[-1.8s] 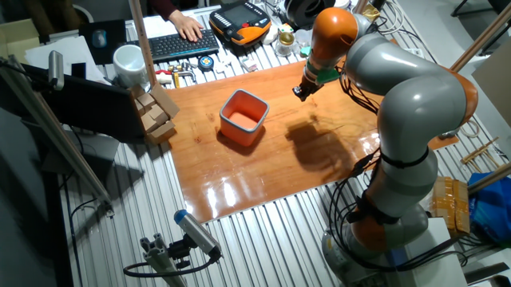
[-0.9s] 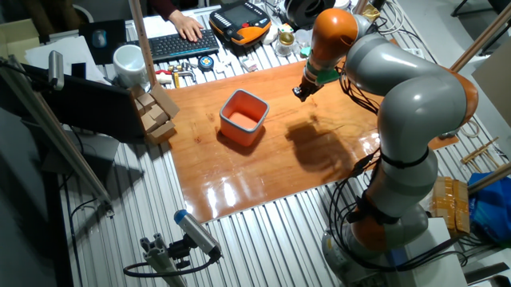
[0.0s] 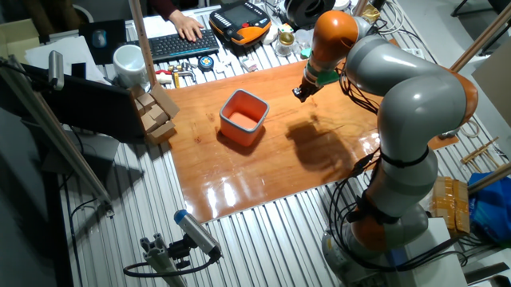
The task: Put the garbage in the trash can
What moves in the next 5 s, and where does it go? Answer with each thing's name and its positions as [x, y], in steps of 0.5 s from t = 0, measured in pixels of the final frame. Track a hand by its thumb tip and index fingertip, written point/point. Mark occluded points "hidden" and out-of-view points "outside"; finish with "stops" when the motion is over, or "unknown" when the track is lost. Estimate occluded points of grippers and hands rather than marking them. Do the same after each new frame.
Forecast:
human hand: [202, 29]/[200, 37] [202, 29]/[200, 37] [202, 29]/[200, 37] [198, 28]/[196, 36] [138, 36]/[131, 40] [108, 38]/[100, 40] stops

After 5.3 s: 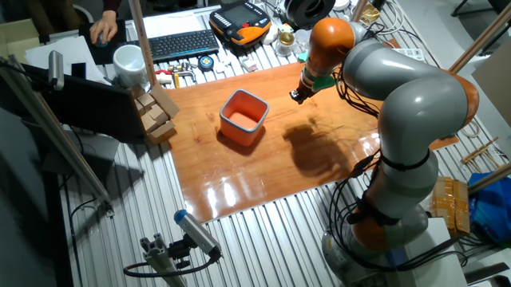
human hand: [109, 40]/[104, 42] [109, 40]/[103, 42] [109, 40]/[102, 42] [109, 40]/[102, 42] [109, 40]/[102, 42] [110, 39]/[101, 42] [122, 34]/[110, 36] [171, 31]/[165, 35] [204, 29]/[202, 36] stops

